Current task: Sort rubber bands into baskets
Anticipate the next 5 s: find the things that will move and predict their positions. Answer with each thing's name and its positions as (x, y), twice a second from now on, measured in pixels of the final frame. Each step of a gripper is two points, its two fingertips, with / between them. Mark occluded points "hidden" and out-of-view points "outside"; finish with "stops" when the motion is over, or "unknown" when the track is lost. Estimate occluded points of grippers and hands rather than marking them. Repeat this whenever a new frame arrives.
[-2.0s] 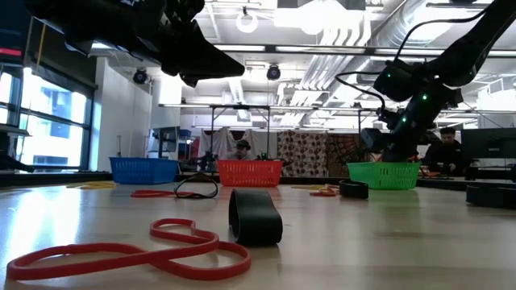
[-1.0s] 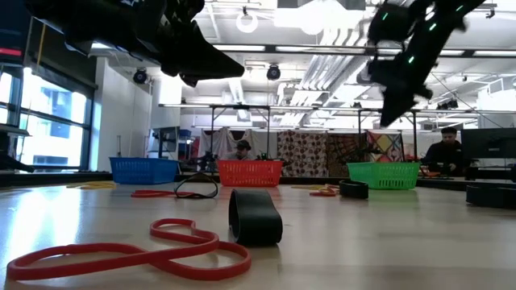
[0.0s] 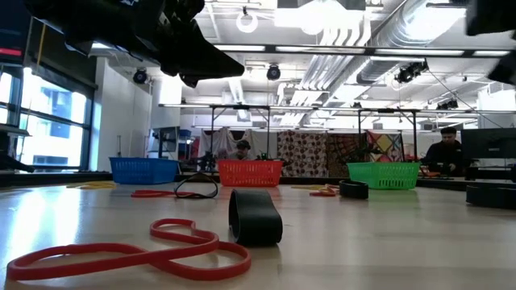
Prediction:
thin red rubber band: hidden hidden hidden hidden hidden (443, 157) (403, 144) (389, 137) (374, 135) (370, 135) (369, 134)
robot's left gripper: (243, 71)/(243, 71) (243, 71)/(243, 71) (243, 71)/(243, 71) (246, 92)/(246, 92) (249, 85)/(249, 85) (255, 60)/(255, 57) (322, 74)/(326, 67) (352, 72)/(358, 63) (355, 71)/(360, 60) (355, 69)/(361, 58) (356, 66)/(357, 66)
robot's right gripper: outside outside outside outside outside (401, 84)/(401, 84) (367, 65)/(367, 65) (362, 58)/(362, 58) (361, 57)/(361, 57) (360, 56)/(360, 56) (358, 52)/(358, 52)

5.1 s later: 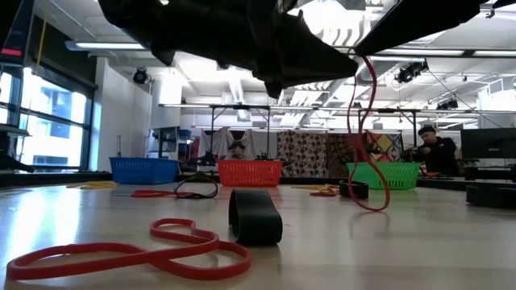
thin red rubber band: (368, 134) (327, 111) (285, 93) (232, 114) (192, 118) (161, 120) (152, 135) (147, 152) (148, 163) (148, 164) hidden
robot's left gripper: (355, 70)/(355, 70) (327, 78)/(327, 78) (283, 51)/(283, 51) (235, 76)/(235, 76) (198, 90)/(198, 90) (162, 82)/(162, 82) (153, 109)/(153, 109) (151, 130)/(151, 130) (150, 148)/(150, 148) (149, 155)/(149, 155) (147, 173)/(147, 173)
robot's right gripper: (358, 52)/(358, 52) (350, 76)/(350, 76) (346, 113)/(346, 113) (341, 131)/(341, 131) (339, 128)/(339, 128) (339, 128)/(339, 128) stops

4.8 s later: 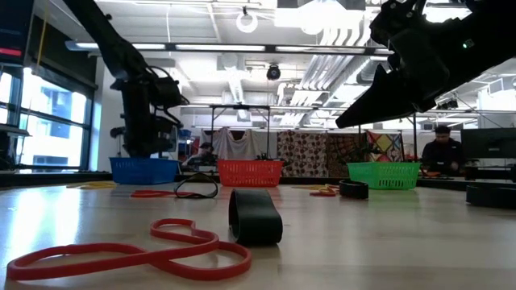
wide black rubber band: (196, 186) (196, 186) (196, 186) (196, 186) (196, 186) (196, 186) (196, 186) (196, 186) (196, 186) (196, 186) (213, 176)
robot's left gripper: (143, 170)/(143, 170) (146, 173)/(147, 173) (144, 167)/(147, 169) (145, 158)/(147, 162) (148, 146)/(150, 150) (154, 119)/(155, 120) (129, 111)/(129, 111) (123, 136)/(123, 136) (171, 145)/(171, 145) (191, 173)/(193, 175) (195, 190)/(196, 192)

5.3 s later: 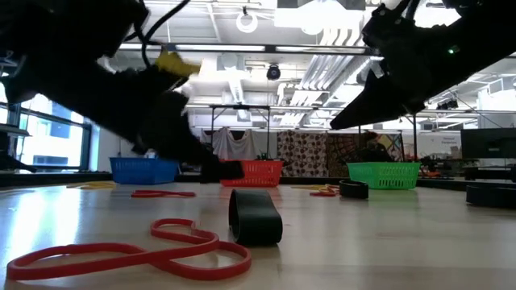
wide black rubber band: (222, 171) (274, 128) (301, 97) (301, 96) (301, 97) (308, 98) (333, 115) (365, 137) (372, 147) (370, 153) (371, 160)
robot's left gripper: (218, 164)/(219, 164) (272, 117)/(272, 117) (295, 93)/(295, 93) (295, 94)/(295, 94) (293, 95)/(294, 95) (280, 102)/(283, 99) (270, 115)/(272, 113) (265, 113)/(265, 113) stops
robot's right gripper: (332, 126)/(332, 126) (324, 110)/(323, 110) (324, 108)/(322, 108) (317, 97)/(315, 100) (315, 99)/(315, 99) (315, 94)/(315, 94) (338, 97)/(338, 97) (376, 126)/(376, 126) (385, 147)/(385, 147) (386, 145)/(386, 145) (380, 158)/(380, 158)

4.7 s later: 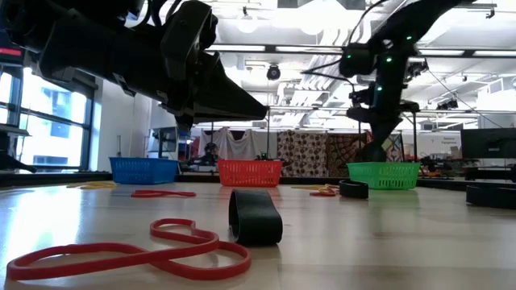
wide black rubber band: (369, 155) (372, 165) (374, 171) hidden hidden hidden hidden hidden hidden hidden hidden
robot's left gripper: (265, 114)/(265, 114) (264, 117)/(264, 117) (263, 118)/(263, 118) (263, 119)/(263, 119) (261, 123)/(261, 122) (259, 124)/(259, 123) (260, 125)/(260, 125) (256, 135)/(256, 135) (253, 140)/(253, 140) (251, 143)/(251, 143) (251, 144)/(251, 144)
robot's right gripper: (378, 146)/(378, 146) (384, 173)/(384, 173) (381, 174)/(381, 174) (383, 162)/(383, 162) (368, 148)/(368, 148) (386, 162)/(386, 162) (386, 162)/(391, 157) (356, 120)/(356, 119) (328, 91)/(328, 91) (314, 109)/(314, 109) (322, 132)/(322, 132)

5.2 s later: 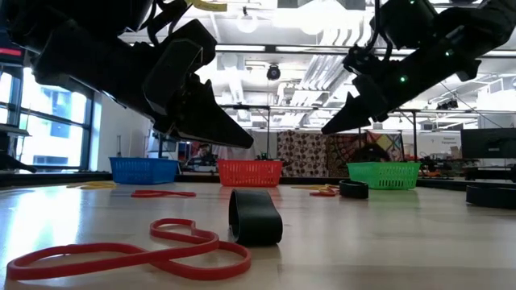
robot's right gripper: (322, 132)/(322, 132) (318, 126)/(318, 126) (323, 128)/(323, 128) (329, 121)/(329, 121) (334, 109)/(333, 109) (348, 122)/(347, 123) (337, 141)/(339, 141) (350, 161)/(353, 160) (351, 194)/(353, 191) (351, 190)/(351, 190) (333, 158)/(333, 158)

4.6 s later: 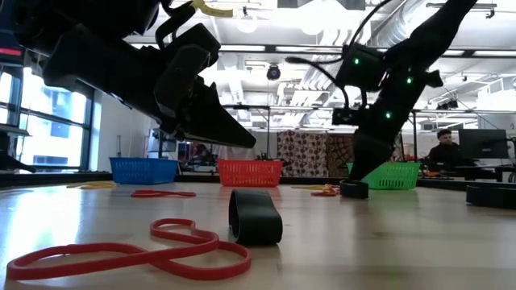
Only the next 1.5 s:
robot's right gripper: (350, 184)/(350, 184) (330, 155)/(331, 154) (342, 163)/(344, 162) (353, 180)/(355, 178)

